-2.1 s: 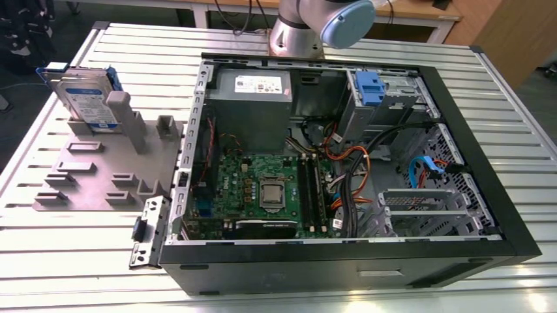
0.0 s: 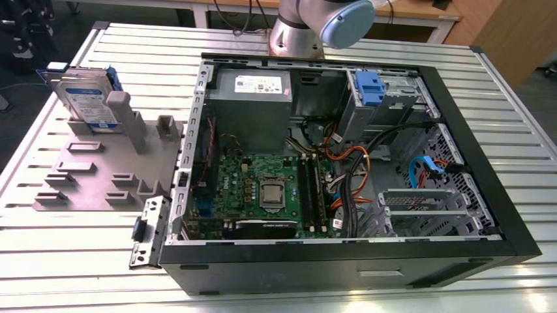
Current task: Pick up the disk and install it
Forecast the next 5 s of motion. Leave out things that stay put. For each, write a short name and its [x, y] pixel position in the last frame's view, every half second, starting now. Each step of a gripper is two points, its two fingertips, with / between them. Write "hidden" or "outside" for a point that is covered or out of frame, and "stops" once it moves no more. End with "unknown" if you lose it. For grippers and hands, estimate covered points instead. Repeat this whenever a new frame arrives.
gripper: [54, 53]/[41, 67] [55, 55]/[43, 69] [55, 55]/[44, 69] [55, 56]/[44, 70] [55, 56]/[44, 70] [55, 56]/[44, 70] [56, 54]/[43, 71] [57, 54]/[43, 73] [59, 55]/[45, 75] [61, 57]/[46, 76] [62, 59]/[48, 79]

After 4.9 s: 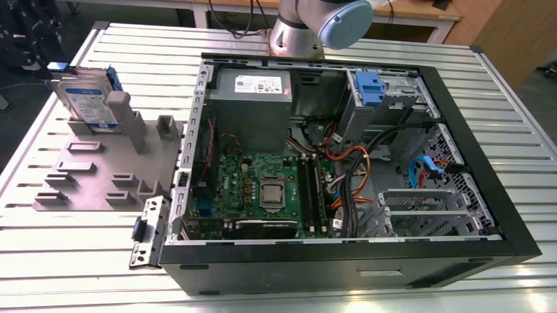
gripper: [62, 59]/[48, 78] [63, 63]/[49, 82] [65, 67]/[52, 86] [67, 70]/[54, 89] [67, 71]/[55, 90] stops

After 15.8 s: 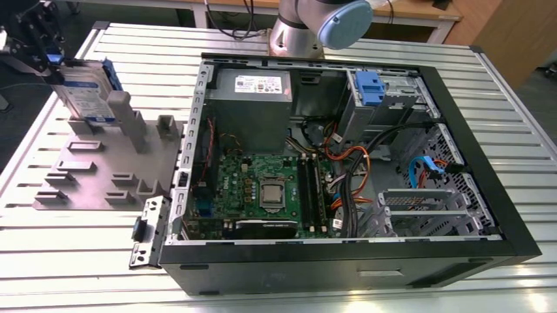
gripper: [64, 72]/[58, 82] [64, 71]/[57, 82] [64, 71]/[57, 82] [63, 70]/[56, 80] [62, 69]/[55, 79] [62, 68]/[55, 79] [61, 66]/[54, 77] [60, 65]/[53, 75] stops

